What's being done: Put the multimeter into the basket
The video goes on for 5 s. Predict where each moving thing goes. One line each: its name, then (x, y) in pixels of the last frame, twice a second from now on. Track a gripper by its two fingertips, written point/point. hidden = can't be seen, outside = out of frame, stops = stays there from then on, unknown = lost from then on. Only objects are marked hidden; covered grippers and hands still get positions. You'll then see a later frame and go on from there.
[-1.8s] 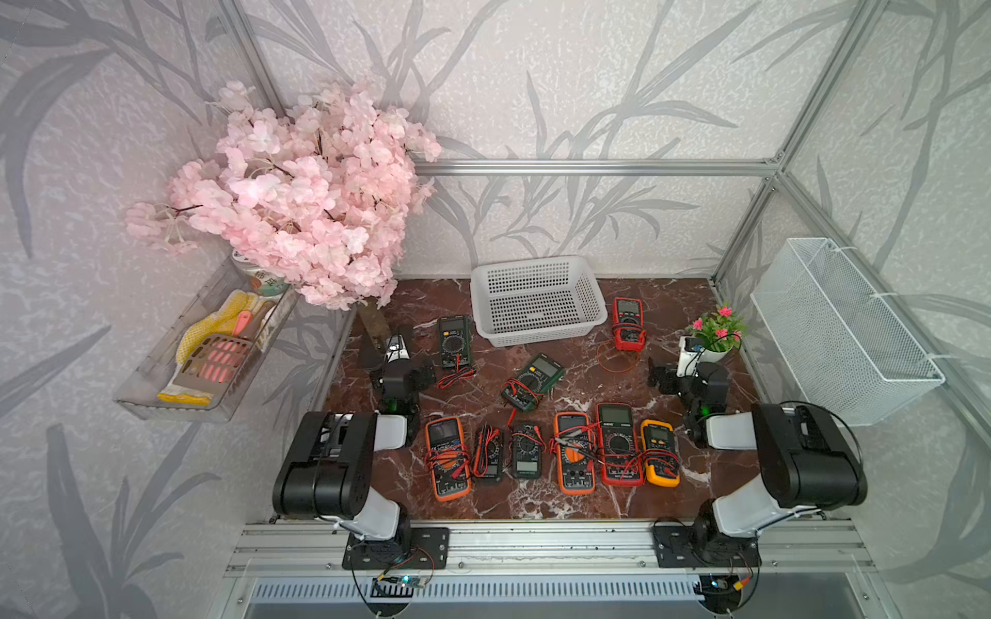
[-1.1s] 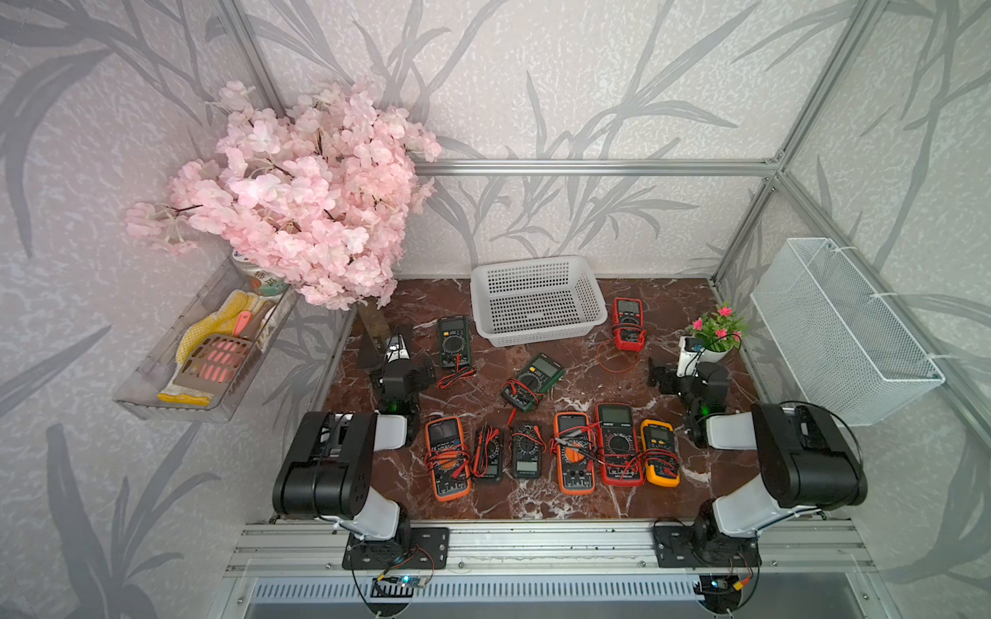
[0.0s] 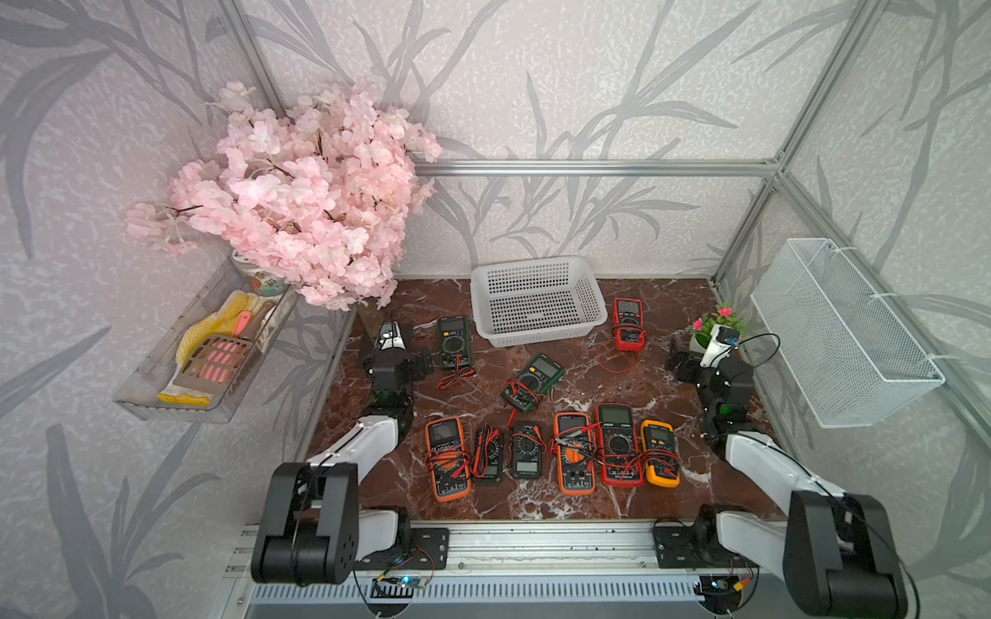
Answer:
small red multimeter: (629, 323) (629, 323) (629, 323) (629, 323) (629, 323) (629, 323) (629, 323) (633, 323) (643, 316) (643, 288) (613, 268)
robot's left gripper: (382, 351)/(421, 345) (370, 339)/(412, 326) (391, 335)/(431, 323) (415, 314)/(454, 305) (422, 310)/(461, 303) (422, 312)/(461, 305) (423, 312)/(462, 305) (430, 315)/(467, 307) (438, 312)/(475, 304) (445, 310)/(482, 302) (452, 308)/(489, 301)
robot's right gripper: (673, 339)/(711, 347) (671, 301)/(705, 314) (650, 313)/(688, 324) (625, 298)/(658, 308) (616, 318)/(649, 325) (613, 318)/(645, 324) (614, 325)/(645, 330) (616, 325)/(642, 330) (627, 314)/(655, 320) (632, 282)/(661, 289) (615, 233)/(643, 241)

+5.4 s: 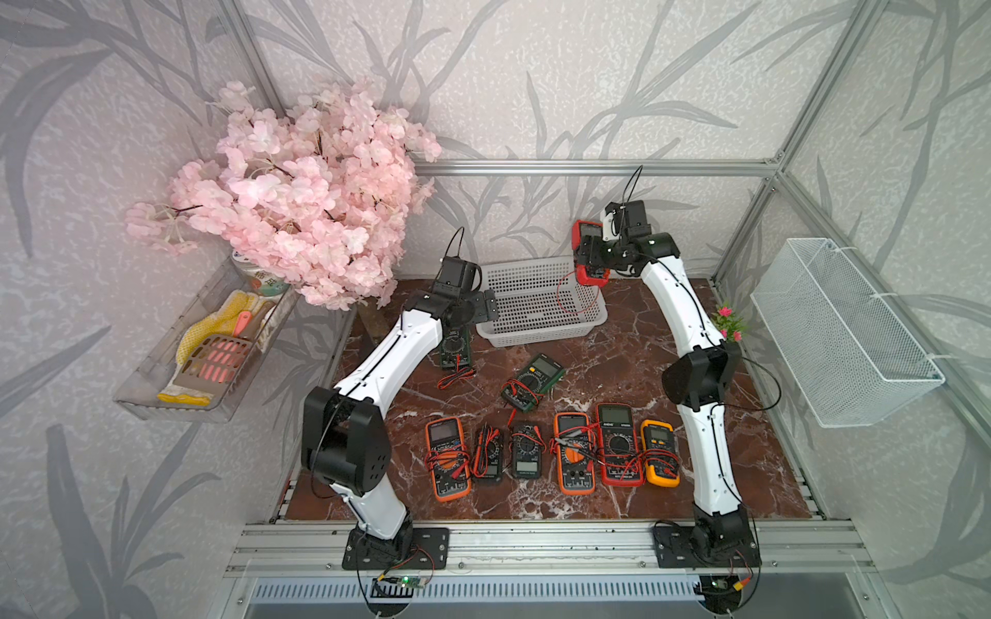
small red multimeter: (590, 252) (570, 278) (576, 300) (583, 309) stops
robot's left gripper: (457, 313)/(493, 306) (462, 315)/(498, 308) (467, 319)/(503, 312) (471, 319)/(506, 312) (472, 312)/(507, 305) (458, 302)/(496, 297) (434, 316)/(474, 311) (427, 341)/(465, 334) (428, 355)/(464, 349) (436, 349)/(470, 344) (439, 351)/(471, 346)
robot's right gripper: (575, 252)/(601, 256) (553, 282)/(578, 280) (562, 304)/(587, 301) (570, 316)/(595, 313) (574, 304)/(606, 301) (587, 271)/(622, 271) (601, 281)/(638, 285) (588, 331)/(622, 338) (565, 355)/(599, 359) (563, 343)/(598, 348) (560, 335)/(595, 341)

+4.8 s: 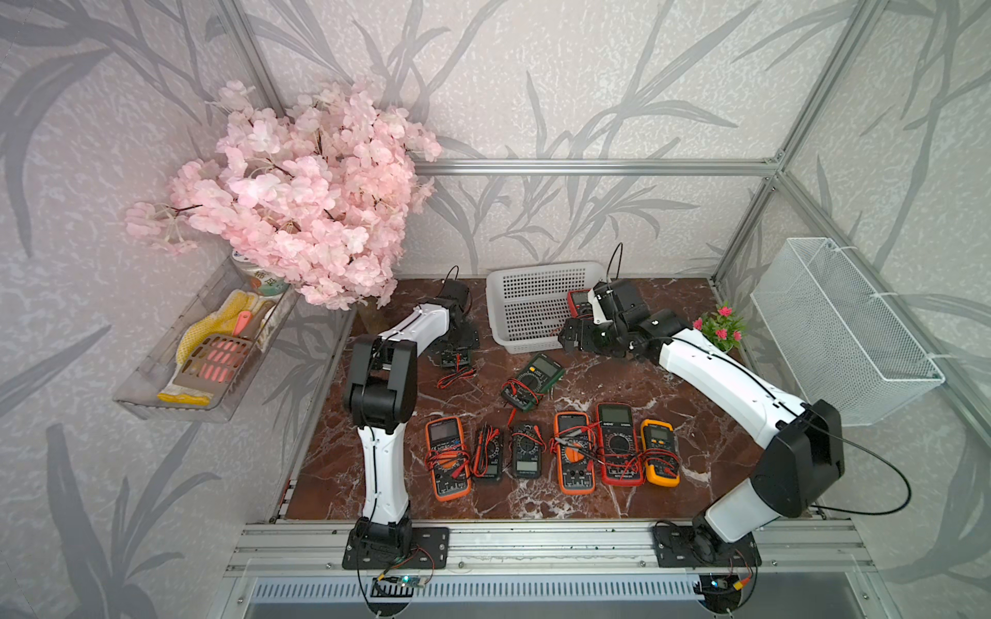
dark green multimeter: (454, 344) (454, 344) (452, 341) (457, 319) (471, 291) (492, 282) (520, 288) (536, 296) (537, 302) (543, 306) (547, 309)
robot's left gripper: (438, 350)/(471, 345) (440, 353)/(472, 348) (443, 353)/(470, 348) (443, 329)/(471, 321) (458, 294)/(488, 288) (477, 286)/(507, 280) (508, 289)/(536, 282) (524, 296)/(551, 288) (526, 302)/(552, 295) (531, 310)/(556, 304) (536, 319)/(565, 313)
robot's right gripper: (560, 338)/(594, 343) (562, 332)/(596, 339) (565, 330)/(599, 337) (570, 326)/(603, 335) (579, 320)/(611, 331) (606, 305)/(635, 322) (607, 294)/(632, 314) (585, 298)/(608, 317) (595, 309)/(621, 327) (607, 314)/(636, 332) (605, 326)/(635, 343)

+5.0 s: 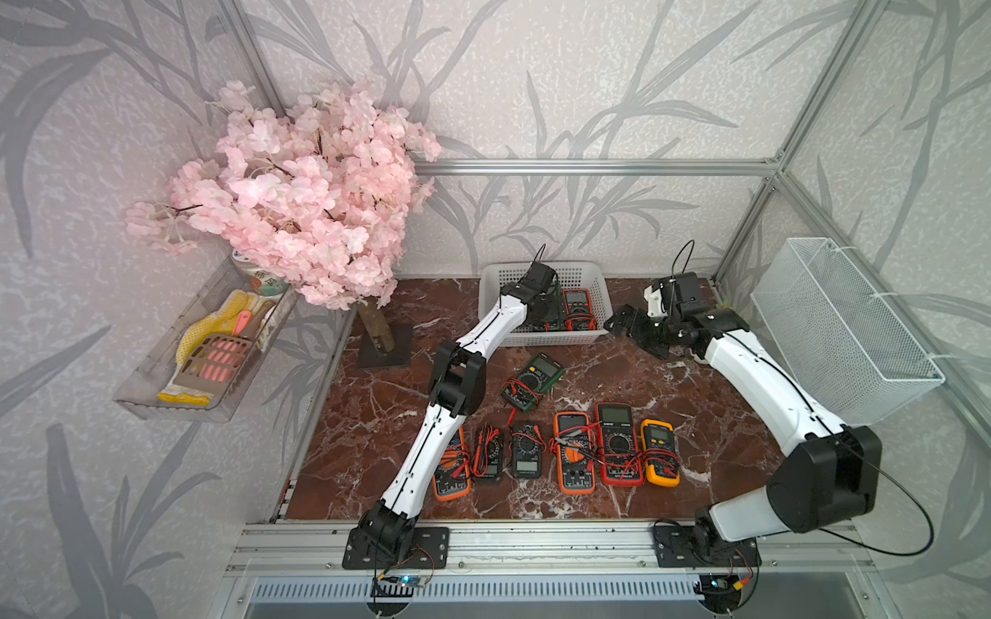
orange multimeter: (448, 458) (448, 458) (448, 458) (448, 458) (448, 458) (448, 458) (448, 458) (448, 458) (446, 455) (438, 441) (446, 406)
robot's left gripper: (536, 319)/(565, 313) (536, 315)/(567, 308) (521, 293)/(556, 286) (463, 349)/(503, 341) (427, 418)/(468, 405) (426, 444)/(466, 431) (427, 445)/(467, 435) (426, 442)/(466, 433) (431, 449)/(465, 440) (417, 435)/(452, 424) (425, 395)/(461, 385)
robot's right gripper: (605, 326)/(635, 343) (608, 325)/(638, 342) (597, 349)/(629, 361) (574, 379)/(609, 379) (572, 389)/(607, 387) (570, 392)/(606, 390) (569, 390)/(604, 389) (569, 390)/(605, 389) (568, 387)/(604, 387) (564, 380)/(600, 380) (561, 365)/(595, 367)

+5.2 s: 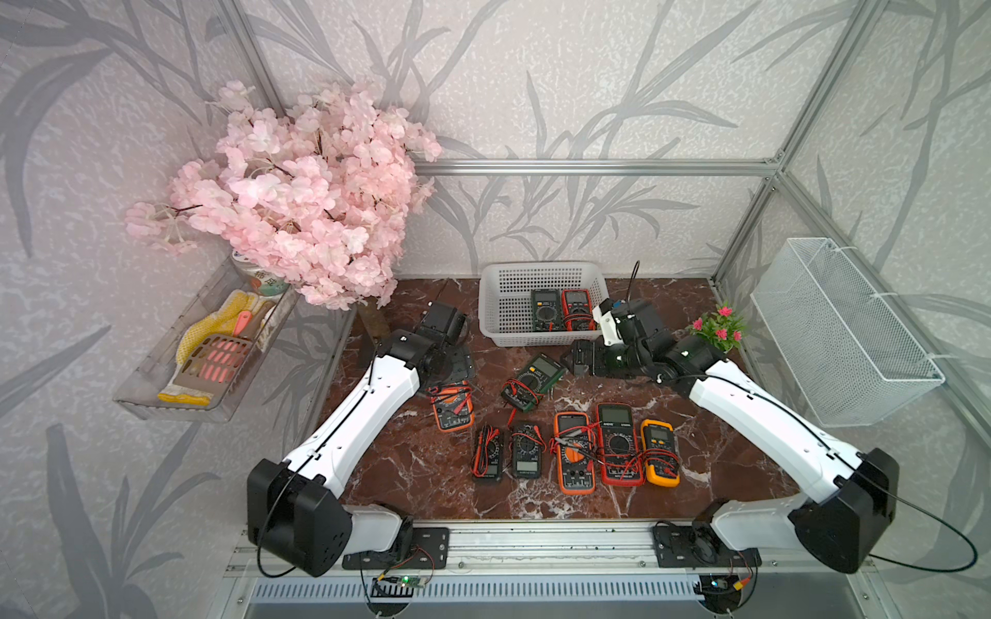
orange multimeter: (451, 390) (480, 328) (508, 297) (516, 296) (516, 303) (516, 309) stops
robot's left gripper: (431, 378)/(467, 368) (462, 317)/(496, 310) (497, 277)/(528, 272) (503, 281)/(532, 277) (501, 289)/(530, 288) (500, 297)/(532, 295) (501, 292)/(533, 289) (504, 289)/(539, 285) (489, 328)/(526, 320) (481, 343)/(518, 333) (481, 342)/(517, 333)
robot's right gripper: (562, 359)/(596, 363) (566, 351)/(599, 356) (576, 346)/(609, 353) (586, 343)/(620, 351) (589, 355)/(623, 363) (597, 372)/(632, 381) (604, 387)/(641, 395) (606, 416)/(644, 422) (605, 433)/(643, 437) (602, 437)/(640, 440) (599, 443)/(637, 443)

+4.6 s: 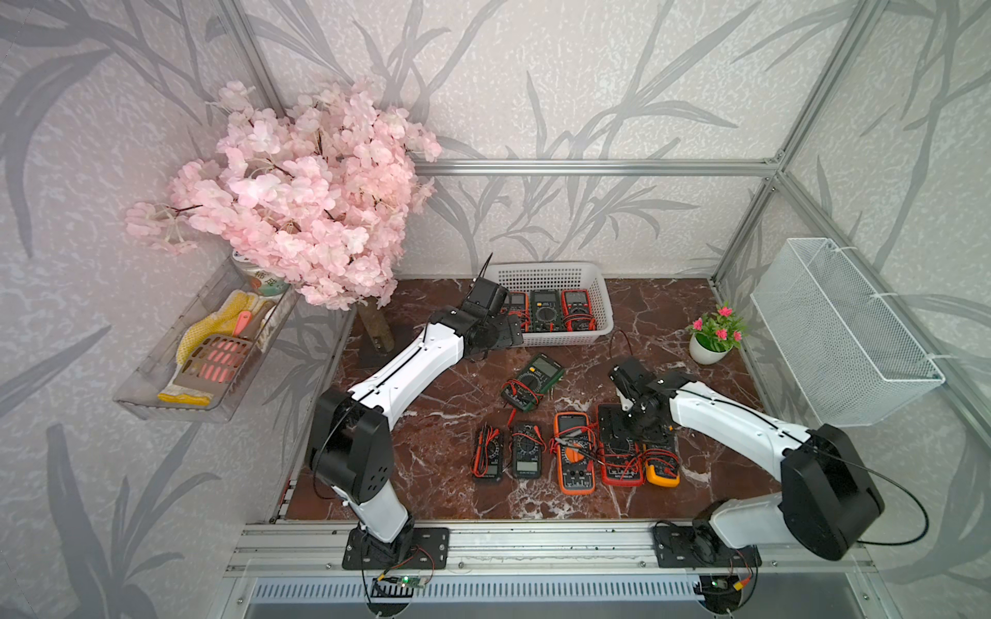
large red and black multimeter: (619, 444) (619, 444) (619, 444) (621, 430) (625, 401) (625, 353) (606, 309) (589, 291) (581, 294) (583, 301) (582, 305)
robot's left gripper: (481, 343)/(518, 333) (480, 342)/(517, 333) (478, 342)/(515, 332) (476, 340)/(512, 330) (474, 343)/(510, 333) (473, 357)/(508, 345) (479, 363)/(514, 351) stops
robot's right gripper: (601, 438)/(639, 440) (598, 444)/(636, 444) (598, 444)/(634, 444) (594, 425)/(630, 426) (607, 403)/(644, 404) (608, 348)/(645, 351) (587, 306)/(621, 309) (571, 282)/(603, 282) (567, 292)/(598, 291) (567, 302)/(599, 300) (568, 305)/(600, 304)

